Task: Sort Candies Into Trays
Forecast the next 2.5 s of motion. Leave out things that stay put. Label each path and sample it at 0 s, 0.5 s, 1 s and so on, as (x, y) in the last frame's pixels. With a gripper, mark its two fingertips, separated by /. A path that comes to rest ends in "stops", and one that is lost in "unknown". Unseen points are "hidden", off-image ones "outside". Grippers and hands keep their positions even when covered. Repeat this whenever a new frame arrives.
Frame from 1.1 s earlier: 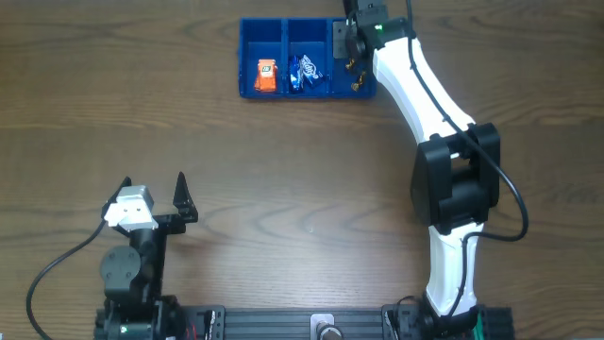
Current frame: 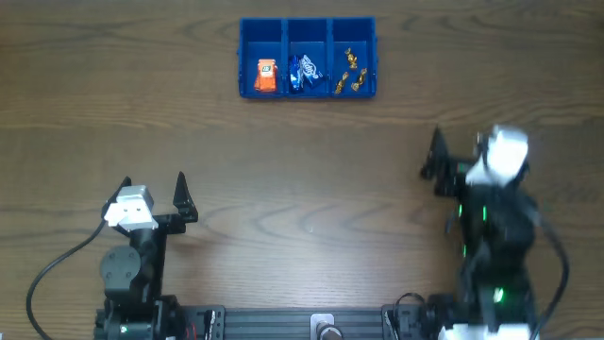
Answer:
robot's right gripper: (438, 130)/(493, 137) (418, 173)/(467, 173) stops

